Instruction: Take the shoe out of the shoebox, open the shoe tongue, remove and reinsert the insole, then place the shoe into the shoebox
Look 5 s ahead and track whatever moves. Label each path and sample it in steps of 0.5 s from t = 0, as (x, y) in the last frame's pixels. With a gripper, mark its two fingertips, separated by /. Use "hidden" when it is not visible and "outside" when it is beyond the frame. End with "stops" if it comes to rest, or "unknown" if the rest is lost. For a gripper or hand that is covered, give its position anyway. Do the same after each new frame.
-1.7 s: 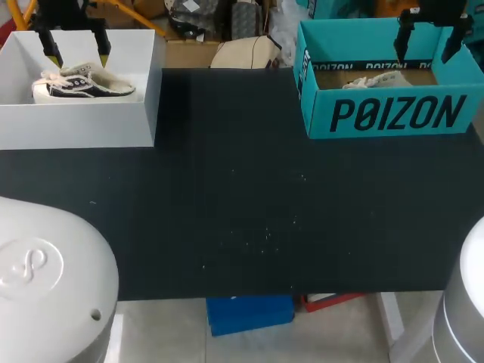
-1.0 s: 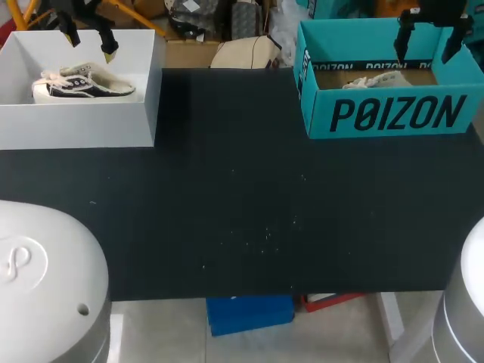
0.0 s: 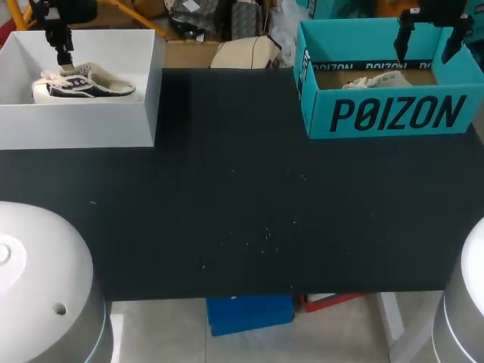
black and white canvas sneaker: (85, 86) (85, 86) (85, 86) (85, 86) (85, 86) (85, 86) (85, 83) (97, 50) (147, 54) (200, 78) (224, 133)
robot's left gripper: (69, 51)/(70, 69) (69, 67)/(69, 81) (72, 76)/(71, 90) (81, 83)/(79, 94) (88, 93)/(86, 103) (90, 99)/(89, 100) (89, 89)/(89, 90) (97, 54)/(97, 55) (172, 43)/(172, 44) (214, 84)/(214, 85) (240, 145)/(240, 146)

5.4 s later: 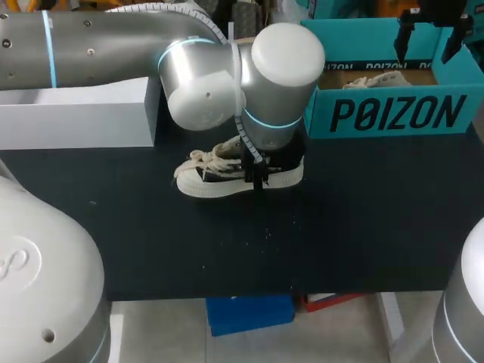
black and white canvas sneaker: (239, 169) (238, 192) (237, 197) stops
robot's left gripper: (250, 178)/(250, 179) (247, 205)/(247, 206) (264, 189)/(263, 212) (252, 165)/(254, 200) (203, 162)/(207, 198) (171, 157)/(172, 191) stops
robot's right gripper: (402, 62)/(440, 62) (402, 62)/(440, 62) (402, 62)/(440, 62) (402, 62)/(440, 62) (402, 62)/(440, 62) (402, 62)/(440, 62) (367, 70)/(402, 63) (367, 90)/(393, 67) (371, 96)/(389, 65) (369, 98)/(386, 67) (350, 138)/(353, 104)

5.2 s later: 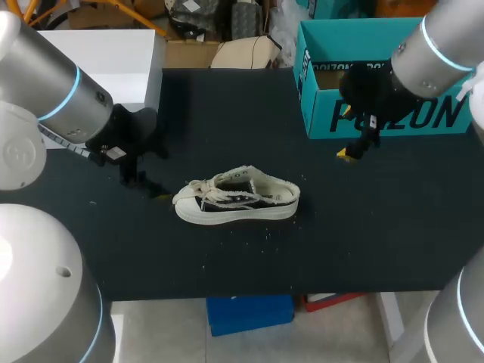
robot's left gripper: (169, 157)/(170, 192) (169, 157)/(170, 192) (169, 157)/(170, 192) (169, 157)/(170, 192) (169, 157)/(170, 192) (169, 157)/(170, 192) (169, 157)/(170, 192) (169, 157)/(170, 192) (168, 156)/(175, 189) (195, 157)/(213, 186) (196, 155)/(215, 184)
robot's right gripper: (339, 157)/(344, 123) (317, 174)/(325, 139) (321, 188)/(322, 153) (314, 193)/(313, 159) (294, 203)/(293, 171) (283, 210)/(282, 180) (279, 213)/(278, 184) (275, 216)/(275, 190) stops

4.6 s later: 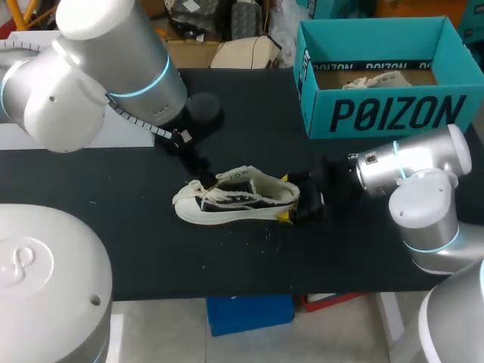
robot's left gripper: (195, 156)/(214, 185) (192, 154)/(213, 180) (197, 155)/(230, 170) (207, 167)/(247, 174) (219, 177)/(257, 181) (225, 174)/(259, 186) (224, 175)/(257, 189) (219, 179)/(251, 195) (230, 185)/(240, 191) (234, 182)/(235, 183) (218, 175)/(218, 176)

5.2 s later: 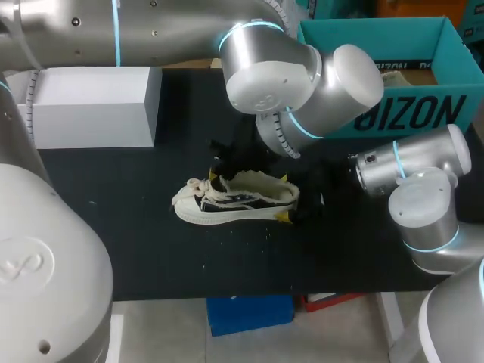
robot's left gripper: (210, 177)/(210, 177) (190, 181)/(198, 184) (163, 178)/(197, 188) (147, 190)/(183, 198) (152, 184)/(188, 195) (198, 163)/(214, 172) (240, 161)/(240, 161) (238, 161)/(238, 161) (235, 160)/(235, 160) (233, 161)/(233, 161) (239, 171)/(239, 171)

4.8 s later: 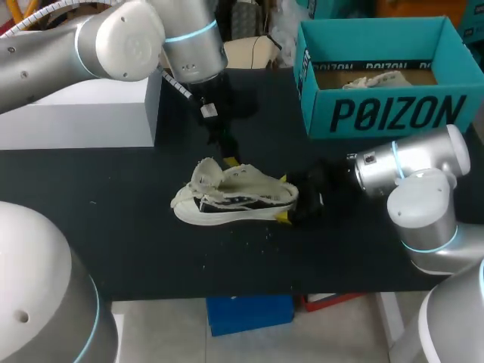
robot's left gripper: (238, 167)/(238, 167) (245, 174)/(245, 174) (251, 187)/(251, 187) (253, 202)/(253, 202) (252, 200)/(252, 200) (249, 201)/(249, 201) (250, 209)/(250, 209) (249, 213)/(249, 213) (250, 208)/(249, 216) (244, 209)/(246, 219) (229, 208)/(231, 218)

